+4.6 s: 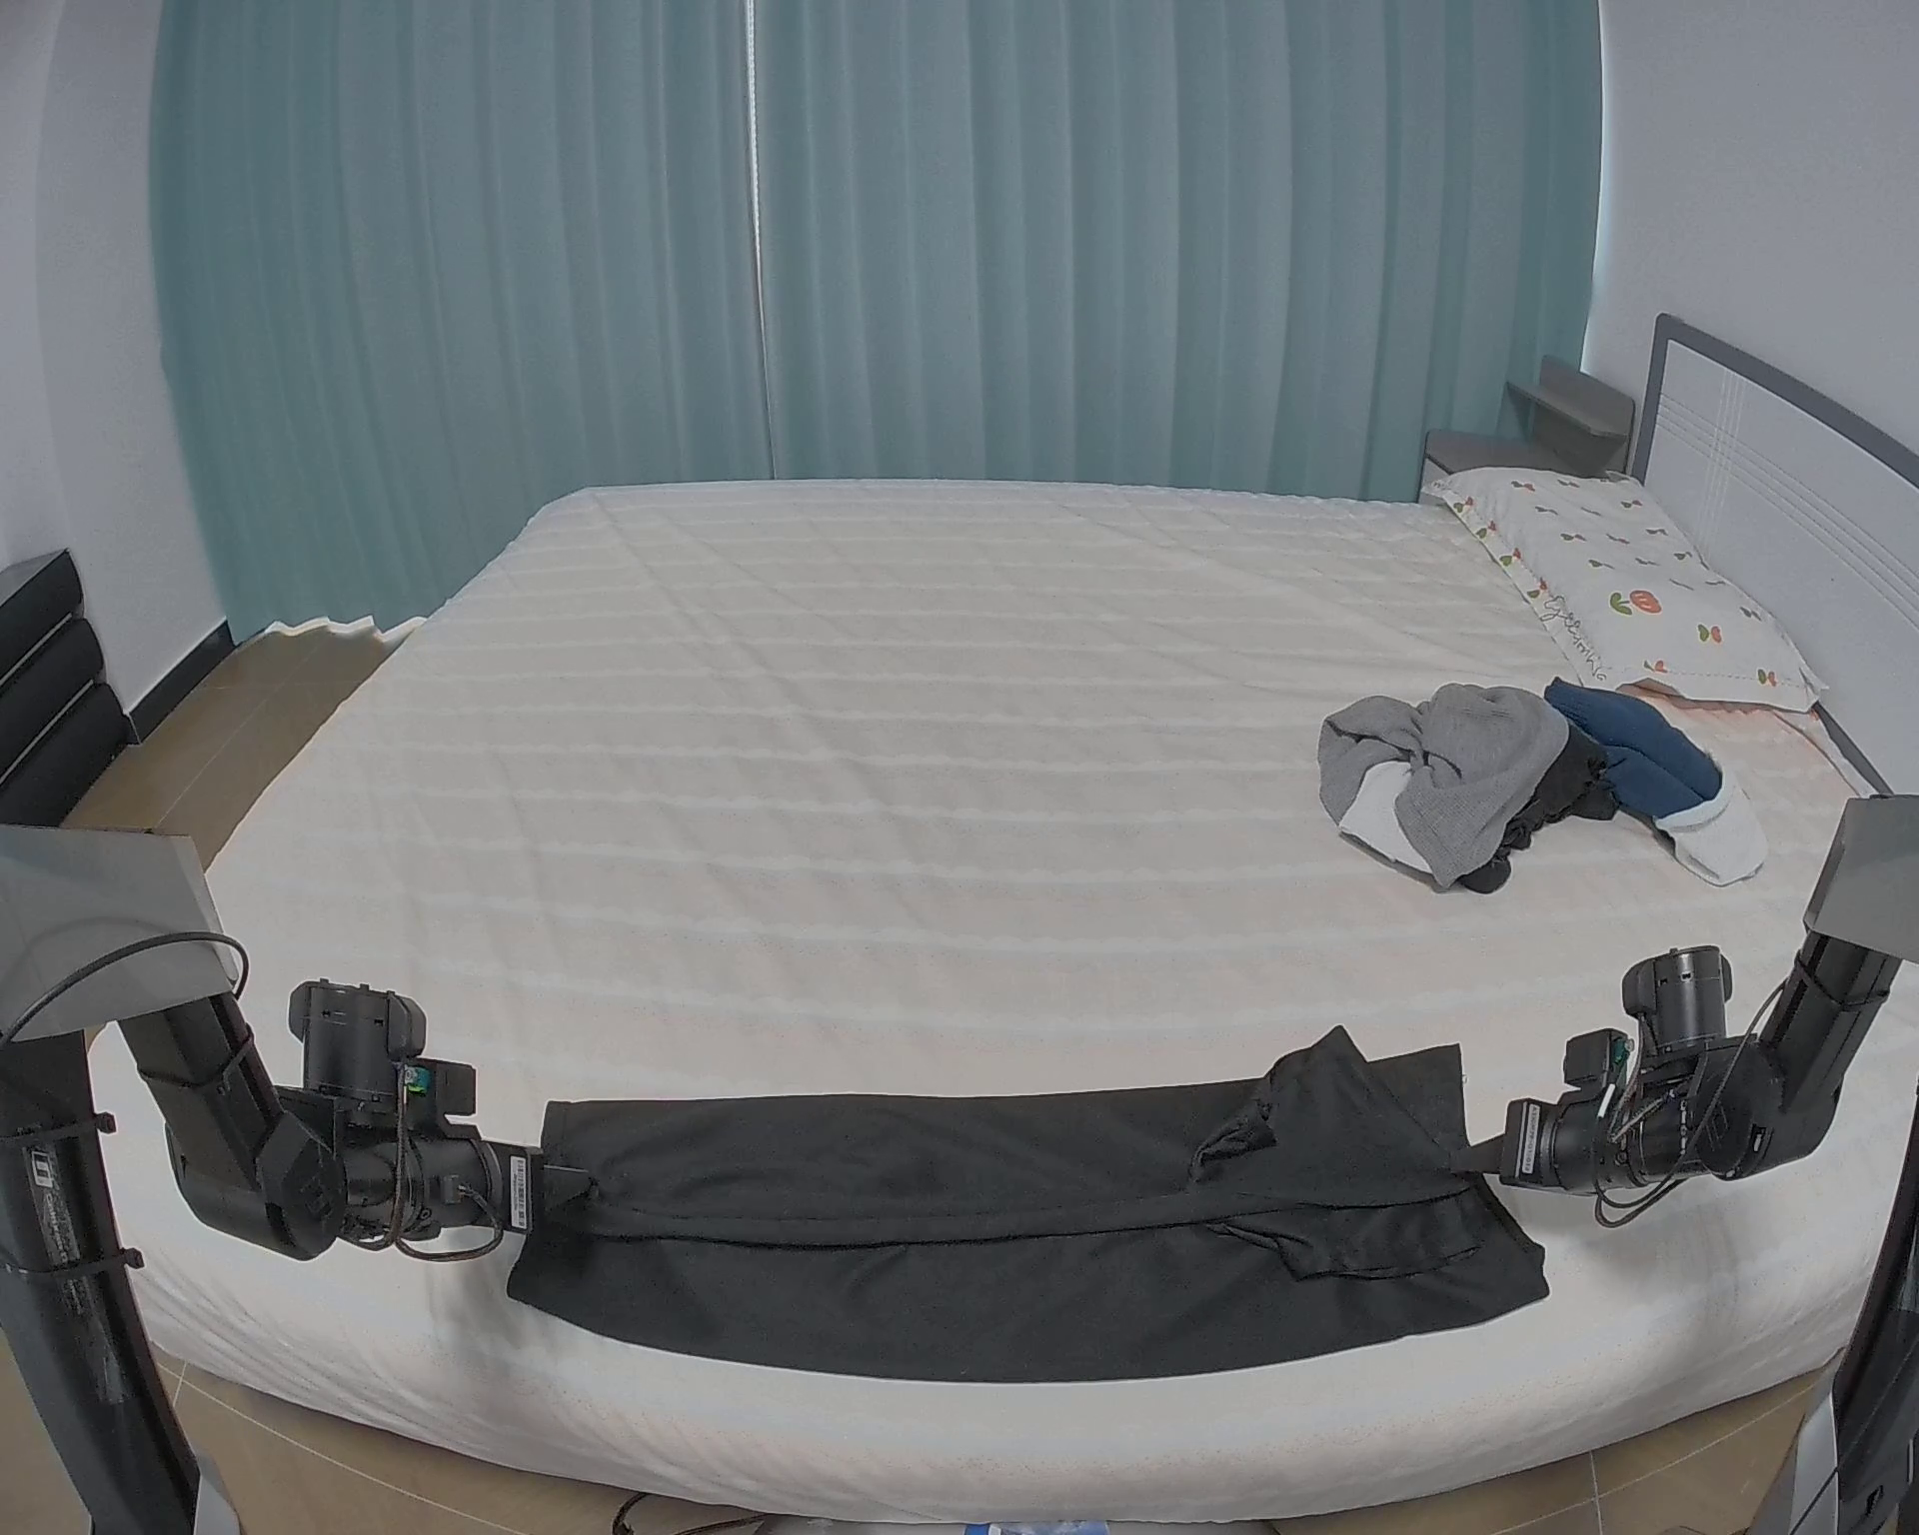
robot's left gripper: (513, 1168)/(580, 1179) (487, 1126)/(596, 1115) (527, 1102)/(623, 1049) (577, 1095)/(591, 1088) (553, 1056)/(559, 1053) (550, 1055)/(556, 1052) (551, 1058)/(557, 1055) (552, 1068)/(558, 1065) (516, 1094)/(611, 1040) (539, 1087)/(612, 1011) (539, 1081)/(612, 1004)
robot's right gripper: (1461, 1148)/(1479, 1151) (1435, 1022)/(1506, 1082) (1424, 989)/(1475, 1069) (1429, 1007)/(1480, 1087) (1430, 1006)/(1481, 1085) (1426, 995)/(1480, 1072) (1426, 1009)/(1454, 1046) (1443, 1018)/(1446, 1022) (1403, 937)/(1462, 1010) (1212, 995)/(1307, 1061) (1180, 1059)/(1292, 1109)

